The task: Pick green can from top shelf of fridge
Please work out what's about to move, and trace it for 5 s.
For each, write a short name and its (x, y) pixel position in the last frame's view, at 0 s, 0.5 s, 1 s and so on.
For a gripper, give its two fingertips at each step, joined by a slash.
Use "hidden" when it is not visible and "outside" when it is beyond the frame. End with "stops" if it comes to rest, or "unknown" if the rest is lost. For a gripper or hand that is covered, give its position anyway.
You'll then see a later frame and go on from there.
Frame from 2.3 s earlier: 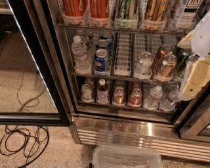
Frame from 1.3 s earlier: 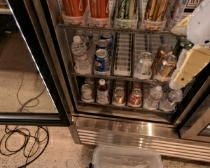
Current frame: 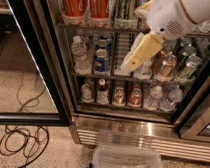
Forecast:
robot gripper: (124, 69)/(136, 12) (114, 67)/(127, 11) (106, 66)/(127, 13) (103, 72)/(137, 22) (98, 67)/(140, 24) (96, 62)/(142, 20) (98, 55)/(150, 17) (108, 42)/(166, 14) (108, 37)/(168, 11) (104, 33)/(166, 8) (103, 26)/(169, 2)

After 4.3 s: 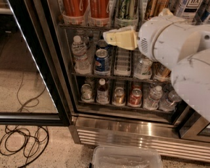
robot gripper: (105, 35)/(165, 10) (103, 29)/(168, 4) (95, 27)/(160, 5) (82, 29)/(147, 9) (73, 32)/(135, 12) (78, 28)/(136, 13) (83, 25)/(136, 13) (86, 21)/(135, 13) (86, 20)/(133, 10) (91, 18)/(136, 6) (93, 15)/(138, 3)

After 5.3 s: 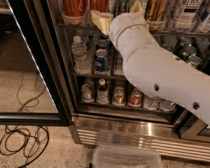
green can: (127, 11) (127, 11) (127, 11) (127, 11) (127, 11) (127, 11) (127, 11) (127, 10) (127, 10) (127, 7) (128, 5)
robot gripper: (93, 13)/(137, 1) (96, 10)/(140, 0) (99, 8)/(143, 0) (102, 7)/(141, 0) (104, 7)/(139, 1) (105, 7)/(139, 1) (107, 7)/(140, 1) (108, 6)/(141, 1) (111, 6)/(141, 1) (112, 3)/(142, 0) (113, 1)/(142, 0)

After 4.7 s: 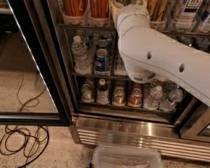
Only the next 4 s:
green can: (128, 6) (128, 5) (128, 5) (129, 4) hidden hidden (131, 22) (133, 37) (142, 47)
robot gripper: (113, 1)/(142, 0) (114, 0)/(142, 0) (115, 0)/(142, 0) (116, 0)/(143, 0) (117, 0)/(145, 0) (116, 9)/(145, 8) (116, 18)/(144, 16) (119, 34)/(147, 31) (128, 45)/(156, 40)

